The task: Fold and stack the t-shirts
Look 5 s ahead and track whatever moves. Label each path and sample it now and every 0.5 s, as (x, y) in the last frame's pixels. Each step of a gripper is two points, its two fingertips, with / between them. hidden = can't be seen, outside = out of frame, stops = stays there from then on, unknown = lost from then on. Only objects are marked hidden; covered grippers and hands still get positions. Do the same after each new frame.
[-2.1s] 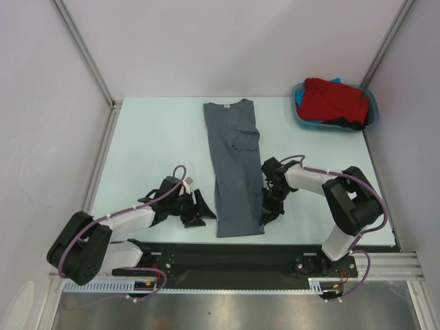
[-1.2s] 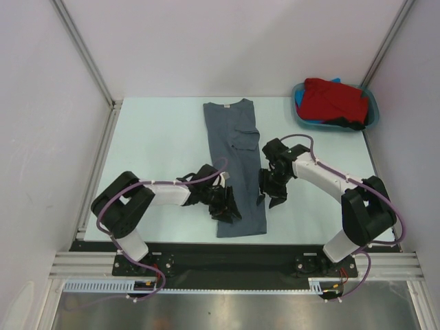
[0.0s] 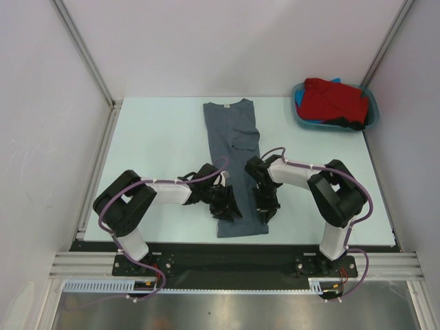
grey-blue t-shirt: (237, 167) (237, 167) (238, 167) (239, 167) (239, 168) (242, 169) (243, 169) (243, 170) stops
robot's left gripper: (234, 220)/(242, 216) (234, 219)/(241, 217) (234, 220)/(236, 219) stops
robot's right gripper: (263, 222)/(266, 222) (265, 222)/(265, 222) (267, 220)/(267, 220) (268, 219)/(268, 219) (272, 216)/(272, 216) (279, 221)/(279, 221) (281, 220)/(281, 220) (287, 219)/(287, 219) (292, 225)/(295, 225) (279, 210)/(298, 210) (273, 217)/(285, 216)

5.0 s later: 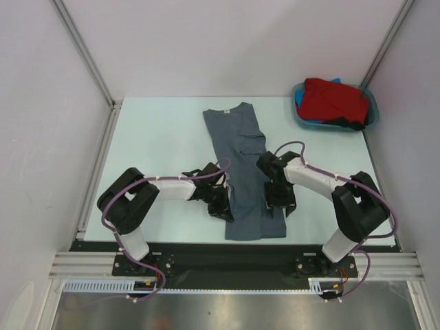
robot's left gripper: (233, 220)/(233, 220) (233, 221)/(233, 221) (233, 221)/(233, 221) (234, 221)/(234, 221) (234, 221)/(234, 221) (234, 221)/(234, 221) (234, 221)/(234, 221) (234, 221)/(234, 221) (234, 190)/(234, 190) (228, 191)/(229, 191) (234, 158)/(235, 158)
robot's right gripper: (273, 216)/(286, 215) (273, 222)/(279, 221) (277, 224)/(277, 224) (273, 225)/(285, 223) (277, 224)/(280, 224) (286, 224)/(286, 224) (289, 221)/(289, 221) (287, 208)/(295, 207) (271, 190)/(279, 190) (269, 187)/(277, 187) (265, 181)/(273, 182)

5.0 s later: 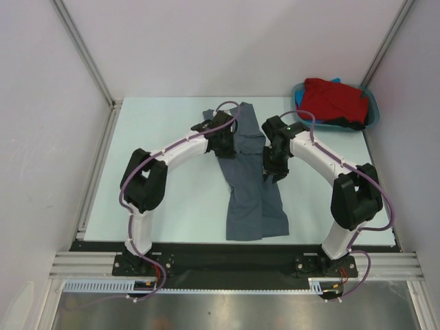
robot's left gripper: (233, 157)/(234, 157) (226, 160)/(226, 160) (216, 154)/(216, 154) (220, 153)/(221, 153) (227, 150)/(227, 150) (225, 156)/(225, 156) (224, 152)/(224, 152) (220, 144)/(220, 144) (227, 137)/(227, 137) (229, 133)/(230, 132) (207, 128)/(210, 127)
robot's right gripper: (265, 181)/(273, 181) (264, 180)/(272, 181) (265, 180)/(272, 181) (263, 183)/(270, 184) (261, 184)/(269, 184) (261, 183)/(269, 184) (263, 183)/(270, 184) (263, 185)/(270, 185) (252, 184)/(259, 184) (253, 186)/(260, 186) (278, 194)/(295, 197)

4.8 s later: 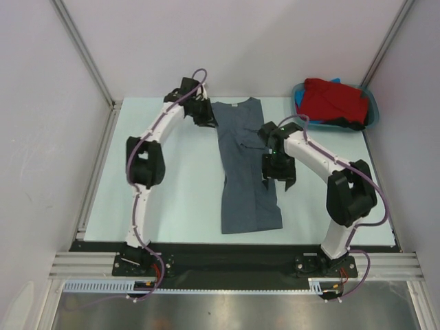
robot's left gripper: (216, 126)/(218, 126) (213, 176)/(215, 176) (215, 200)/(217, 199) (224, 212)/(225, 211) (226, 221)/(227, 221) (229, 226)/(229, 226) (228, 226)/(228, 226) (214, 236)/(225, 227) (228, 225)/(245, 216) (234, 230)/(249, 225) (234, 238)/(237, 236)
robot's right gripper: (269, 188)/(285, 189) (275, 205)/(292, 210) (273, 215)/(287, 221) (273, 215)/(285, 220) (273, 221)/(283, 225) (275, 225)/(276, 225) (277, 223)/(277, 223) (281, 227)/(281, 227) (278, 226)/(278, 226) stops

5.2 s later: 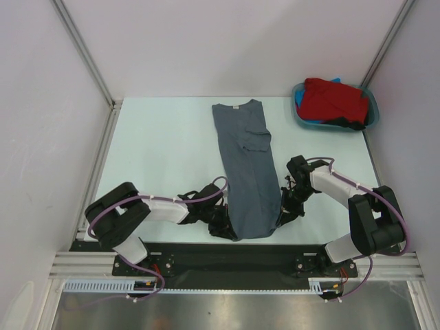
grey-blue t-shirt: (250, 170) (248, 172) (246, 178) (245, 170) (245, 160) (245, 156) stops
robot's left gripper: (236, 238)/(236, 238) (226, 236)/(226, 236) (221, 236)/(221, 236) (227, 221)/(227, 221) (230, 191)/(230, 191) (230, 173)/(230, 173) (229, 170)/(229, 170) (219, 158)/(225, 155) (213, 154)/(229, 144) (227, 165)/(239, 154) (236, 167)/(248, 155)
robot's right gripper: (278, 225)/(278, 225) (280, 230)/(280, 230) (275, 242)/(275, 242) (269, 209)/(269, 209) (267, 193)/(267, 193) (263, 178)/(263, 178) (265, 169)/(265, 169) (266, 154)/(275, 158) (268, 147)/(276, 150) (256, 163)/(258, 164) (258, 167)/(259, 168)

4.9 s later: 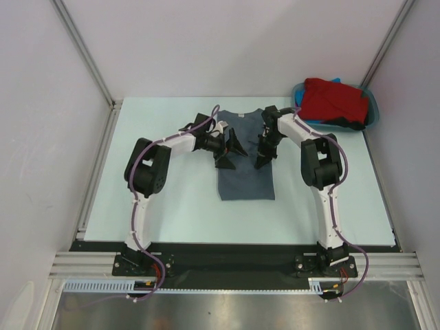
grey-blue t-shirt: (245, 155) (247, 155) (250, 155) (250, 155) (250, 155) (250, 155) (250, 155) (248, 156) (251, 163) (247, 174) (247, 165)
robot's left gripper: (236, 167)/(247, 156) (236, 157)/(249, 147) (225, 161)/(240, 154) (207, 175)/(224, 170) (217, 194)/(228, 184) (231, 192)/(238, 182) (232, 190)/(241, 184) (236, 195)/(236, 194) (234, 201)/(234, 200) (227, 207)/(227, 207) (231, 196)/(231, 196)
robot's right gripper: (256, 167)/(258, 168) (268, 165)/(269, 165) (278, 161)/(293, 165) (277, 175)/(294, 182) (272, 186)/(287, 196) (271, 186)/(284, 197) (270, 185)/(281, 195) (274, 189)/(277, 192) (279, 196)/(279, 196) (277, 205)/(277, 205) (272, 181)/(272, 181)

